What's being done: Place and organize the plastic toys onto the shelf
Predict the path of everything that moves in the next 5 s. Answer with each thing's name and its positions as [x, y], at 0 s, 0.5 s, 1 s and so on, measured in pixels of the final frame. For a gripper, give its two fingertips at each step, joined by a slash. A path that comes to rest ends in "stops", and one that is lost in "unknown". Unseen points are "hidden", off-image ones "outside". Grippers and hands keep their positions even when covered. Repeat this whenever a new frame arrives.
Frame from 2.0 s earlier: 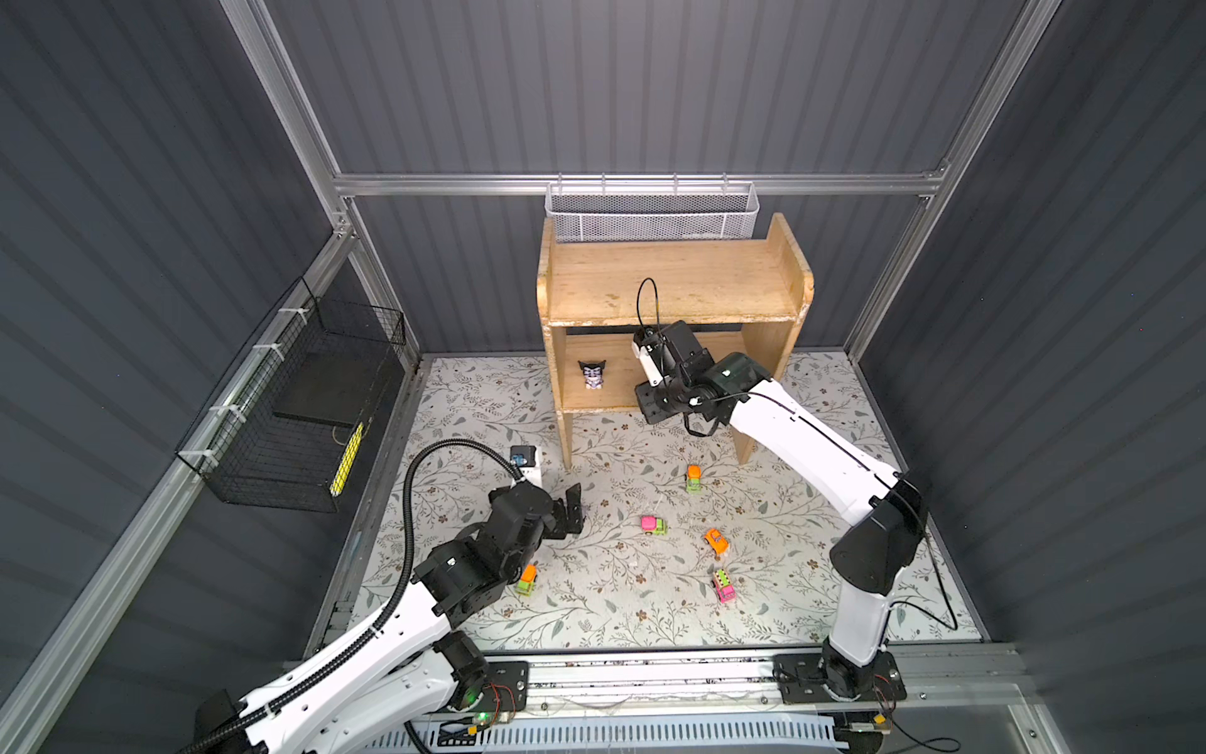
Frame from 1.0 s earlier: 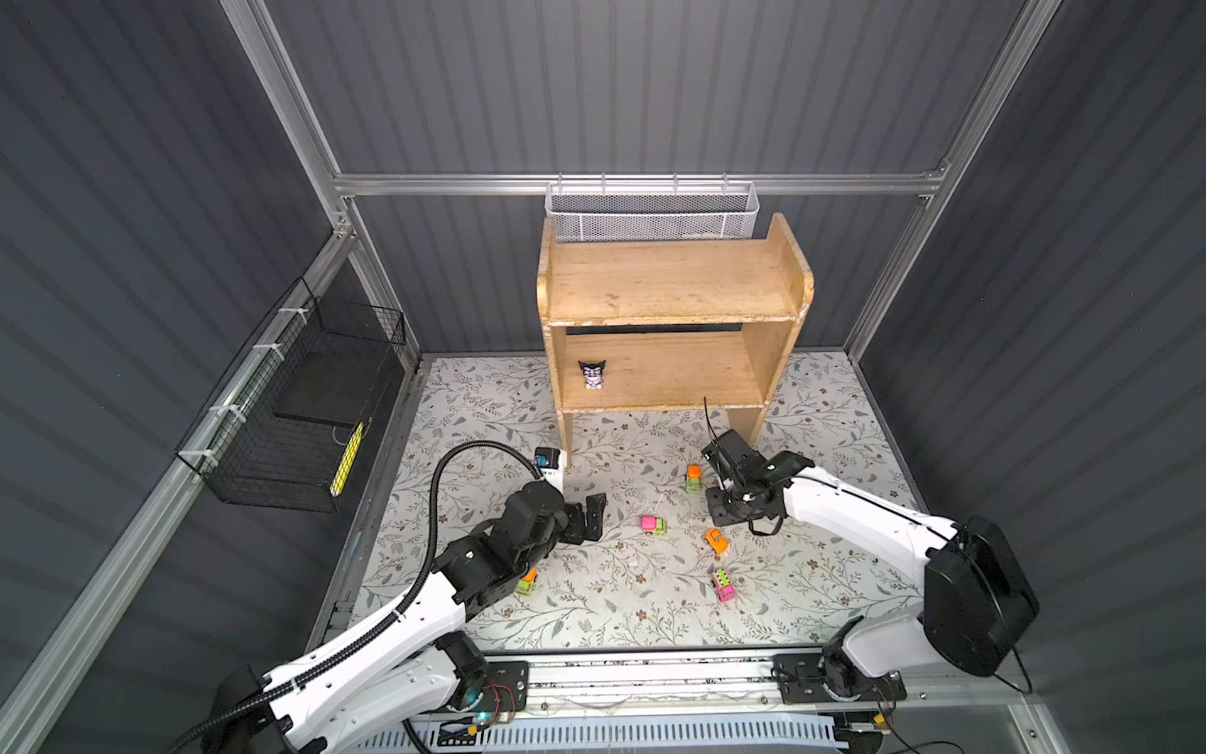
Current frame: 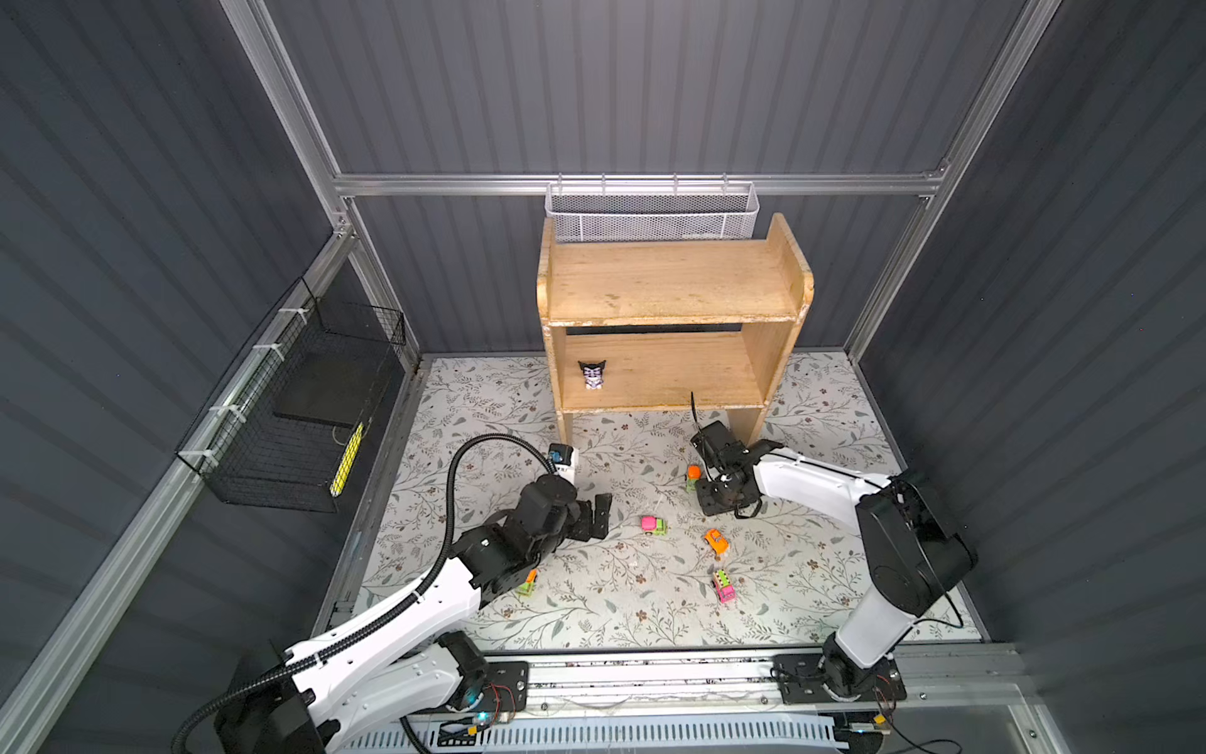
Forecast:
robot's left gripper: [563, 490]/[611, 498] [564, 489]/[612, 497] [563, 488]/[611, 496] [563, 488]/[611, 496] [554, 486]/[603, 494] [539, 486]/[589, 493] [537, 489]/[588, 496] [553, 494]/[601, 505] [565, 501]/[610, 517] stops

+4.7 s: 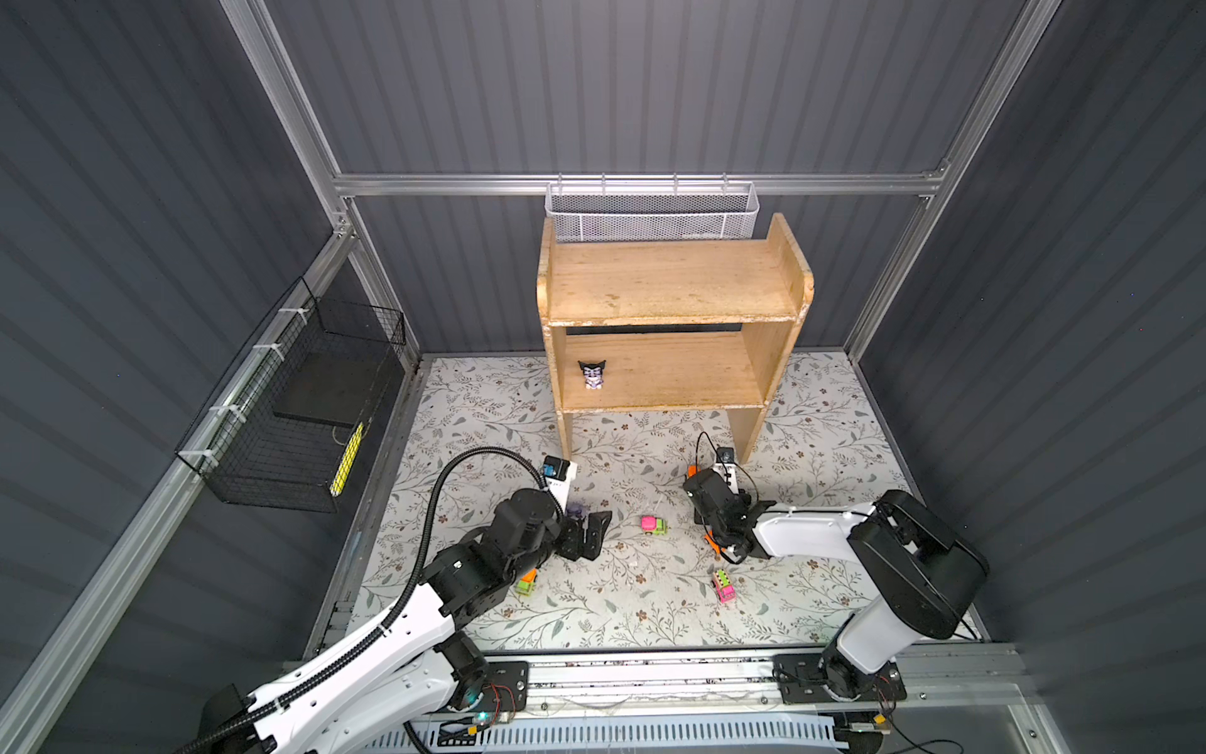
robot's right gripper: [707, 492]/[727, 493] [707, 493]/[723, 493] [693, 460]/[709, 455] [669, 428]/[684, 419] [653, 405]/[667, 395] [641, 393]/[654, 382] [633, 390]/[646, 379] stops

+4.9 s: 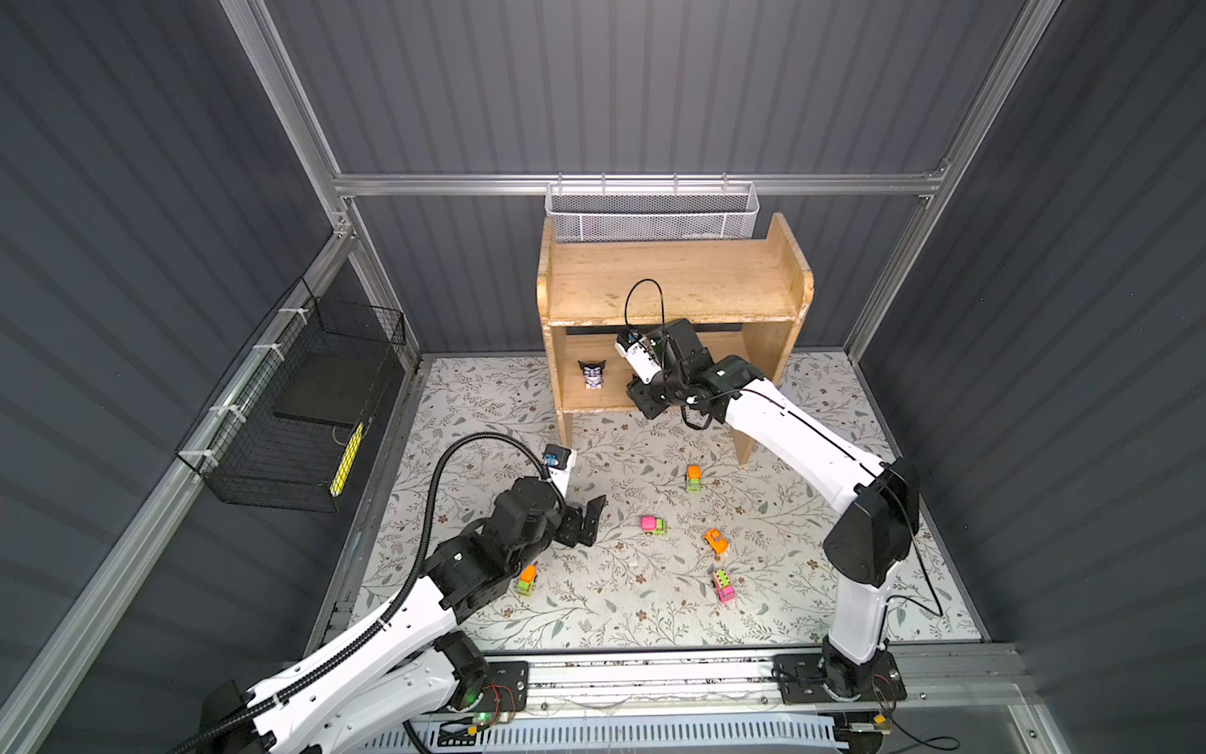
robot's right gripper: [629, 395]/[644, 383] [630, 396]/[647, 383] [633, 396]/[649, 384] [628, 397]/[644, 382] [627, 397]/[646, 380] [625, 397]/[646, 379] [623, 397]/[646, 378] [620, 398]/[649, 376] [621, 401]/[654, 377] [627, 404]/[662, 380] [634, 408]/[670, 386]

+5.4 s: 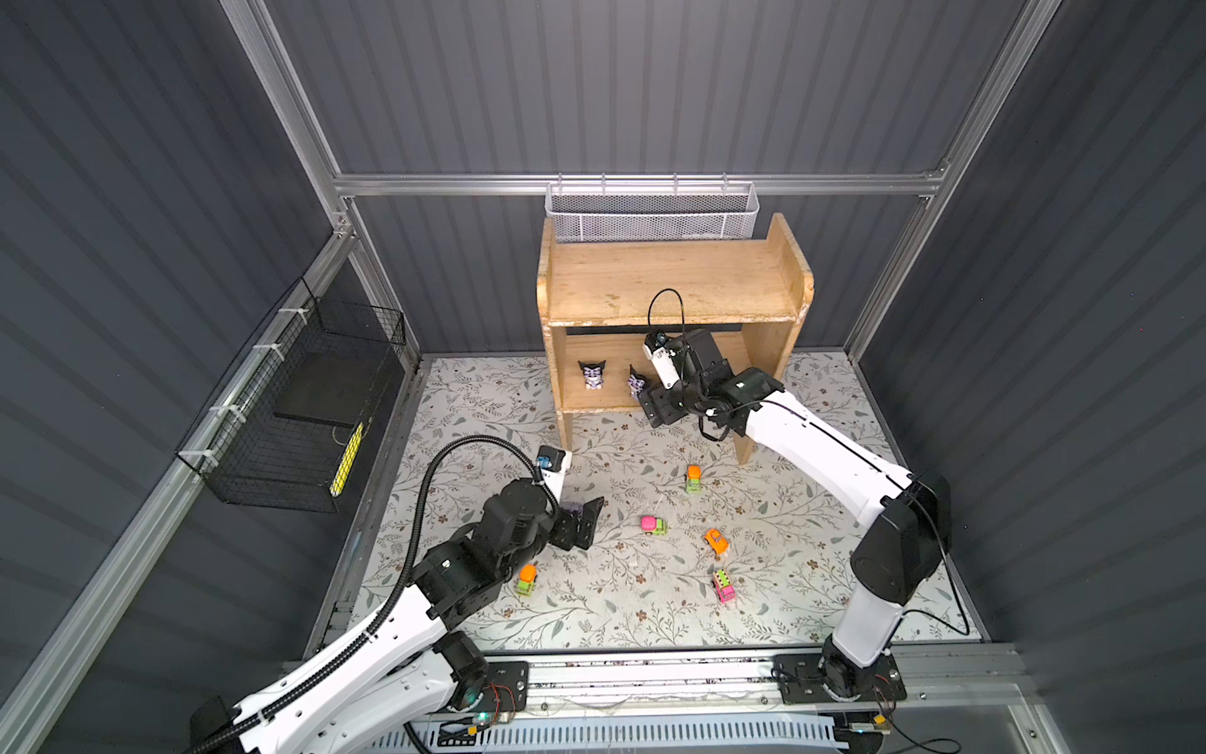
robot's left gripper: [554, 482]/[602, 501] [555, 482]/[603, 501] [555, 480]/[604, 499] [555, 481]/[604, 500] [555, 479]/[603, 498] [539, 487]/[589, 500] [518, 515]/[567, 517] [492, 537]/[542, 525] [446, 536]/[496, 508] [438, 554]/[480, 520] [436, 552]/[478, 517]
robot's right gripper: [641, 403]/[678, 382] [645, 400]/[682, 380] [646, 398]/[684, 379] [650, 398]/[687, 379] [654, 400]/[693, 381] [664, 425]/[704, 406] [655, 493]/[698, 470] [631, 531]/[678, 513] [579, 521]/[626, 509] [564, 519]/[610, 507] [550, 514]/[595, 502]

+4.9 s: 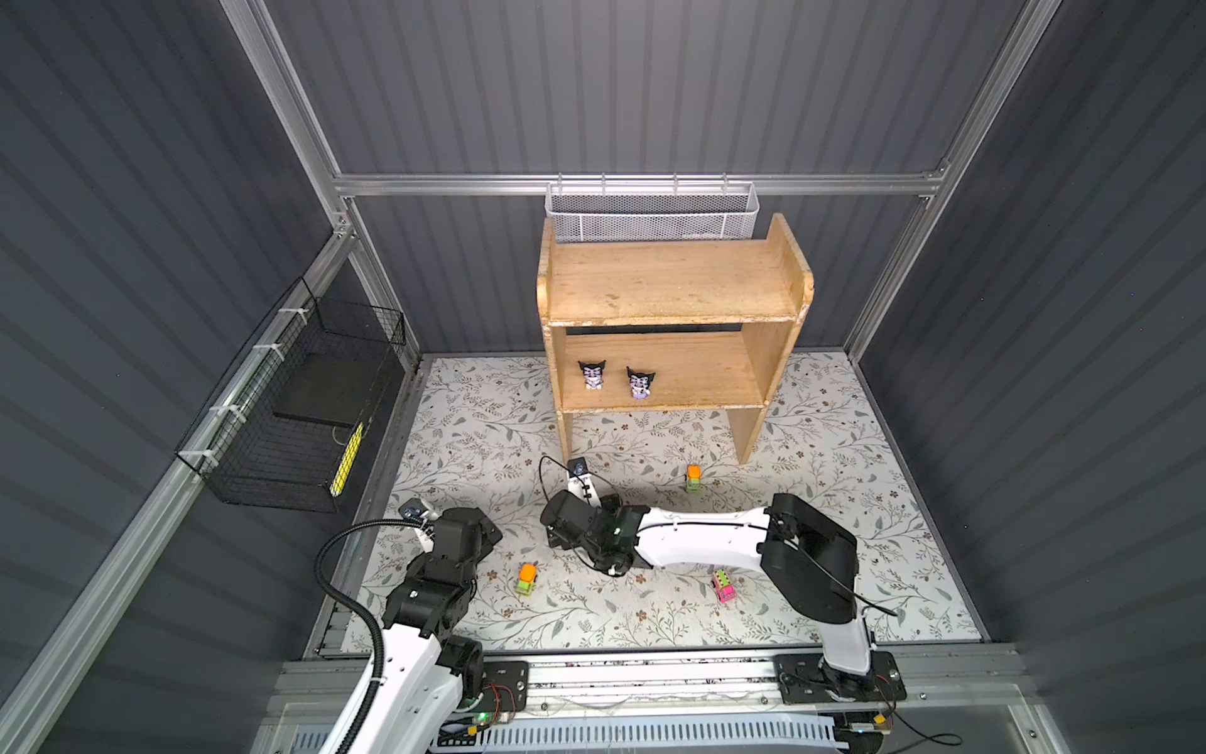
robot's left gripper: [436, 552]/[478, 517] [436, 551]/[477, 516] [435, 549]/[476, 514] [435, 548]/[477, 513] [435, 548]/[477, 513] [435, 548]/[477, 513] [435, 548]/[477, 513] [453, 535]/[497, 508] [499, 503]/[541, 490] [551, 485]/[594, 489] [579, 480]/[623, 492]
robot's right gripper: [552, 515]/[597, 503] [549, 514]/[592, 502] [550, 512]/[591, 503] [556, 514]/[592, 505] [559, 508]/[585, 502] [562, 508]/[582, 503] [571, 511]/[586, 506] [596, 499]/[611, 488] [663, 475]/[678, 465] [701, 446]/[718, 438] [699, 418]/[716, 412]

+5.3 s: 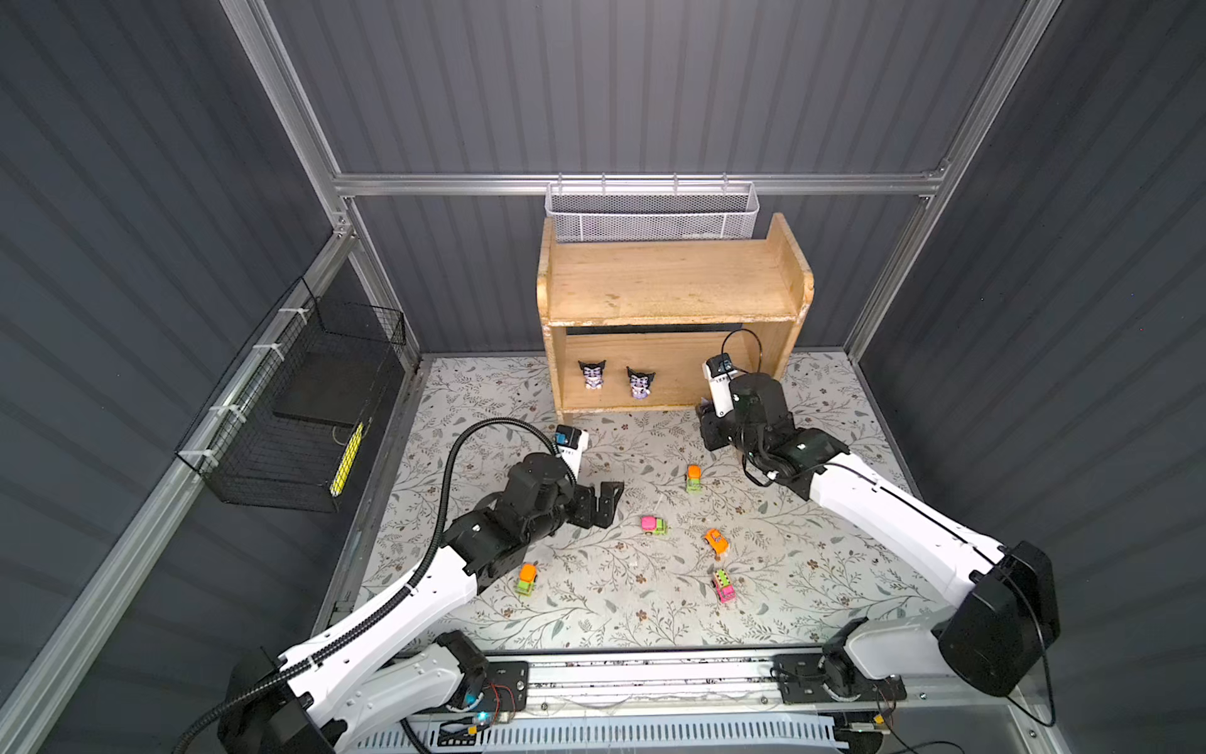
robot's left gripper: [577, 474]/[623, 487] [582, 469]/[627, 483] [583, 465]/[629, 479] [584, 464]/[630, 478] [584, 464]/[630, 478] [583, 463]/[629, 477] [582, 462]/[628, 477] [581, 463]/[627, 477] [578, 462]/[624, 477] [575, 465]/[621, 479] [573, 504]/[618, 520]
robot's right gripper: [698, 409]/[714, 403] [695, 393]/[711, 388] [696, 383]/[712, 378] [694, 381]/[711, 377] [693, 380]/[713, 375] [690, 381]/[715, 375] [684, 381]/[723, 373] [682, 384]/[727, 375] [688, 386]/[735, 378] [696, 397]/[743, 389] [700, 458]/[748, 445]

